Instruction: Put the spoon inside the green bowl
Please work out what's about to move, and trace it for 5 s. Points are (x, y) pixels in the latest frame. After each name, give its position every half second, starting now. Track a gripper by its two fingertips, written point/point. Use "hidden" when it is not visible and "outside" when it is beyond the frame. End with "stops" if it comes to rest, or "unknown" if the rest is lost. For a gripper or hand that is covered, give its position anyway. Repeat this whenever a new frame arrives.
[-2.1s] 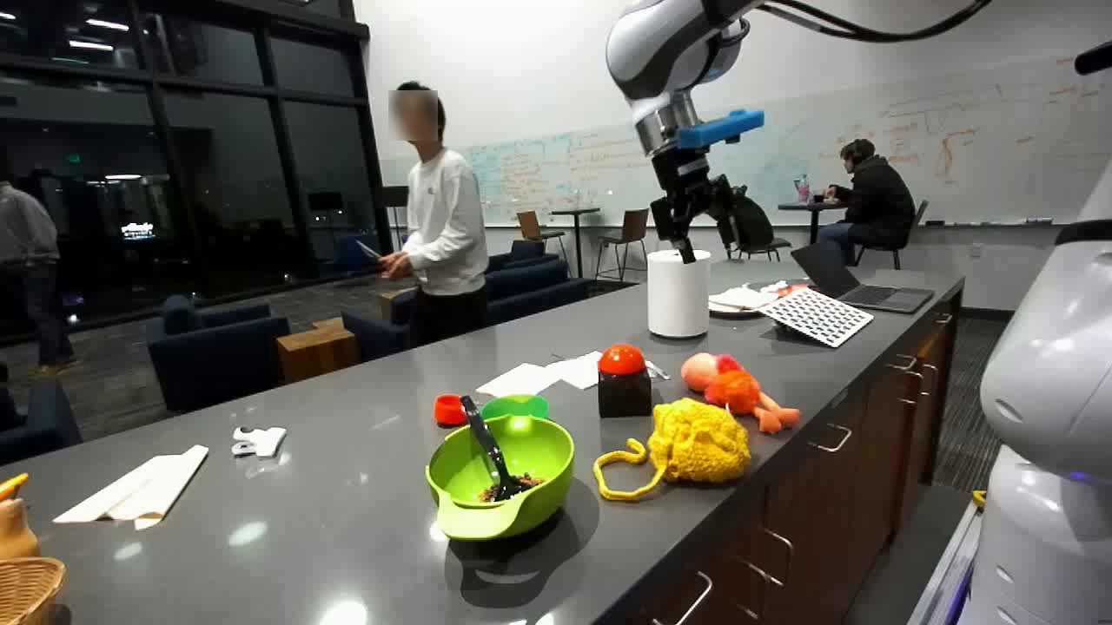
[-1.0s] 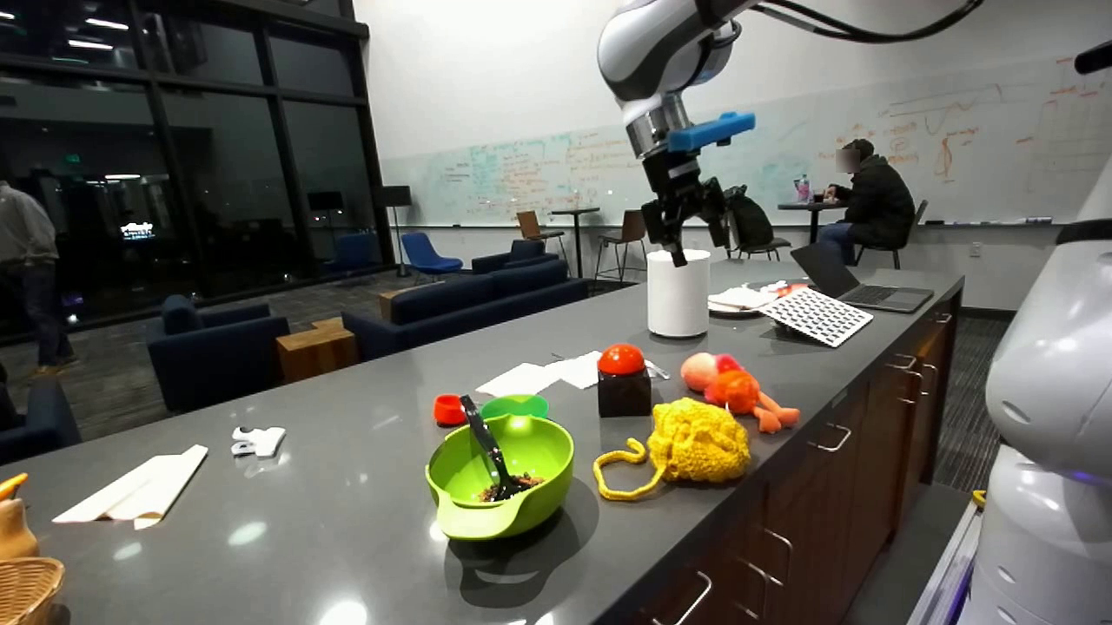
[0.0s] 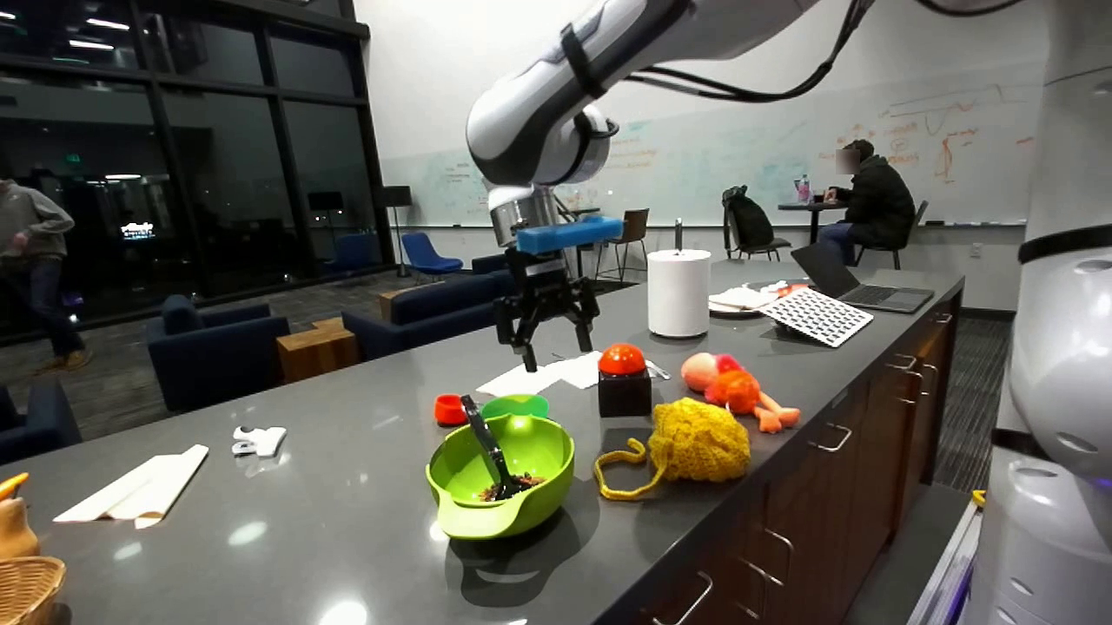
black plastic spoon: (492, 453) (492, 453) (492, 453) (492, 453) (492, 453) (494, 452) (503, 447) (508, 440) (509, 414) (512, 357) (526, 315)
gripper: (585, 353)/(535, 371) (537, 384)/(487, 406) (498, 399)/(447, 420) (489, 392)/(440, 413) (492, 397)/(445, 417) (487, 410)/(460, 422) (475, 419)/(474, 420) (474, 418)/(473, 419) (467, 386)/(465, 387) (474, 321)/(473, 321) (503, 275)/(501, 275)

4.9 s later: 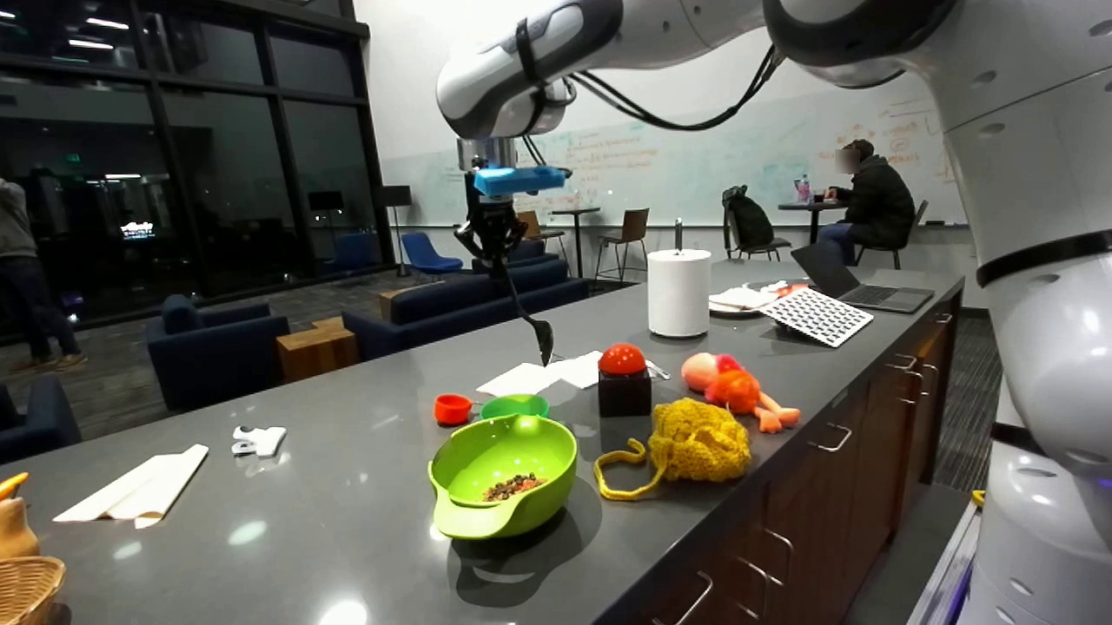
black plastic spoon: (526, 314) (525, 319) (525, 337) (533, 356) (538, 367) (537, 373) (526, 386) (516, 397) stops
gripper: (497, 279)/(496, 280) (512, 275)/(511, 275) (524, 288)/(523, 287) (536, 313)/(535, 313) (543, 326)/(541, 326) (539, 331)/(537, 331) (552, 338)/(538, 334) (577, 335)/(542, 336) (598, 339)/(558, 352) (598, 328)/(554, 349) (615, 273)/(578, 300)

